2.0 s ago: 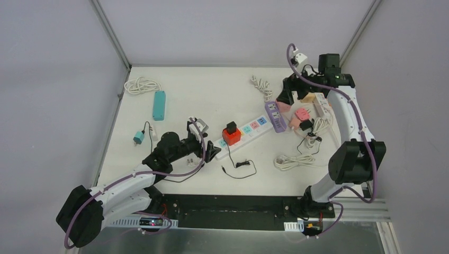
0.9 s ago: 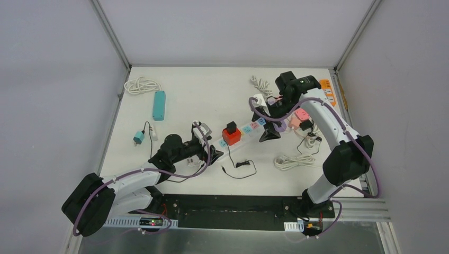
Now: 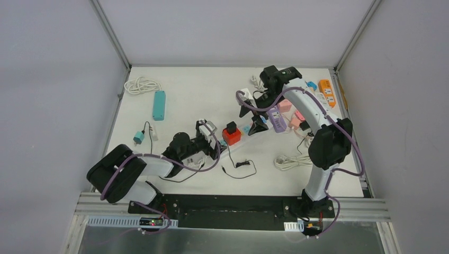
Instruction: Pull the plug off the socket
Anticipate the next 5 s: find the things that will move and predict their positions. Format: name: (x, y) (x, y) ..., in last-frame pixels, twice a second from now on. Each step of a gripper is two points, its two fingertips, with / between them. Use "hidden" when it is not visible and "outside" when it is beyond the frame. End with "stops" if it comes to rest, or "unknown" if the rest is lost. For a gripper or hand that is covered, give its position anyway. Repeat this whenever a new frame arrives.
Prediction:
robot's left gripper: (215, 129)/(227, 145) (223, 124)/(235, 139) (229, 129)/(236, 139) (231, 129)/(237, 139) (231, 131)/(237, 141) (232, 131)/(238, 146) stops
robot's right gripper: (248, 134)/(240, 118) (246, 132)/(239, 115) (241, 130)/(235, 115) (234, 131)/(230, 120) (234, 133)/(233, 129) (235, 136)/(233, 132) stops

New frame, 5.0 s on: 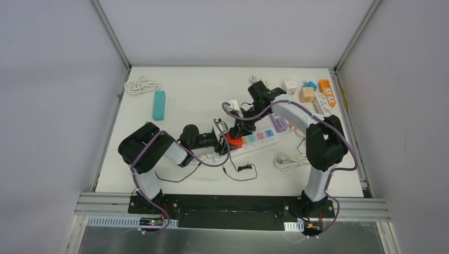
robot's left gripper: (234, 134)/(238, 145) (233, 134)/(237, 145) (233, 134)/(237, 145) (232, 133)/(236, 145) (232, 134)/(236, 145) (231, 133)/(235, 144) (231, 133)/(235, 145) (230, 133)/(234, 144) (231, 133)/(234, 144) (231, 133)/(234, 144) (227, 127)/(234, 144)

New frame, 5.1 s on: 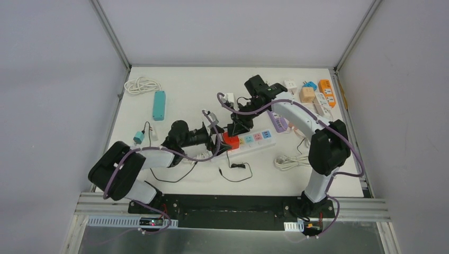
black plug adapter: (232, 129) (243, 128) (258, 123) (273, 117) (292, 105) (314, 90) (317, 95) (311, 106) (309, 110) stops
robot's left gripper: (225, 128)/(232, 145) (217, 134)/(225, 150) (218, 133)/(227, 148) (215, 133)/(225, 148) stops
robot's right gripper: (233, 134)/(233, 130) (245, 134)/(244, 130) (258, 130)/(258, 126) (274, 123)/(274, 119) (287, 113)/(289, 109) (314, 92)/(318, 89) (315, 99)/(320, 97) (306, 112)/(310, 112) (304, 116)/(310, 116) (304, 116)/(315, 115) (308, 114)/(324, 111)

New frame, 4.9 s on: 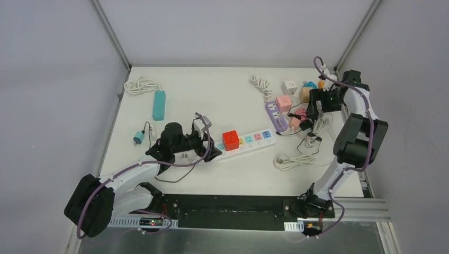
robot's left gripper: (212, 135)/(222, 150) (213, 132)/(225, 145) (219, 130)/(228, 144) (215, 130)/(226, 144) (228, 125)/(238, 142) (233, 129)/(239, 146) (233, 130)/(239, 146) (231, 132)/(236, 148) (232, 135)/(236, 147) (230, 139)/(234, 150) (231, 140)/(235, 152)
robot's right gripper: (307, 113)/(323, 111) (303, 112)/(318, 105) (292, 113)/(302, 103) (277, 121)/(283, 110) (274, 126)/(279, 116) (272, 128)/(277, 117) (272, 128)/(277, 118) (271, 129)/(275, 119) (270, 130)/(274, 120) (254, 132)/(258, 128) (260, 148)/(260, 132)

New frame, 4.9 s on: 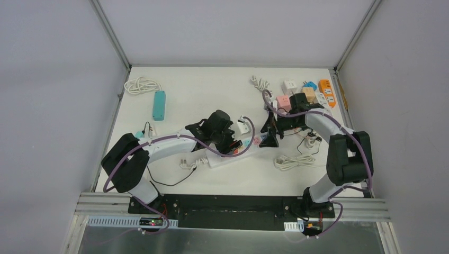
robot's right gripper: (259, 145)/(260, 132) (259, 154)/(255, 136) (261, 152)/(258, 137) (255, 137)/(255, 137) (253, 147)/(253, 147) stops

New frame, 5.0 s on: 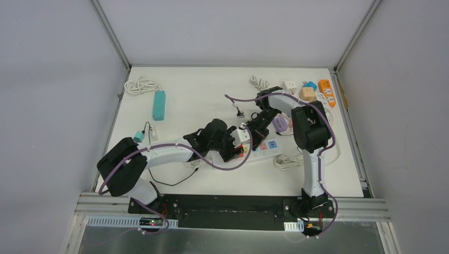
red cube socket: (236, 150) (237, 151) (236, 150) (234, 149) (235, 148) (237, 149) (237, 148) (237, 149) (236, 150) (228, 142) (225, 140)
robot's left gripper: (234, 140)/(237, 152) (234, 141)/(237, 153) (235, 142)/(238, 155) (233, 141)/(237, 153) (231, 141)/(236, 152) (232, 141)/(236, 153) (231, 141)/(237, 153) (230, 141)/(236, 152) (231, 141)/(236, 153) (226, 133)/(233, 144) (221, 133)/(229, 142)
robot's right gripper: (254, 149)/(254, 149) (254, 149)/(254, 149) (253, 149)/(253, 149) (253, 149)/(253, 149) (253, 149)/(253, 149) (253, 149)/(253, 149) (253, 149)/(253, 149) (253, 149)/(253, 149) (253, 149)/(253, 149) (253, 149)/(253, 149) (253, 138)/(253, 138)

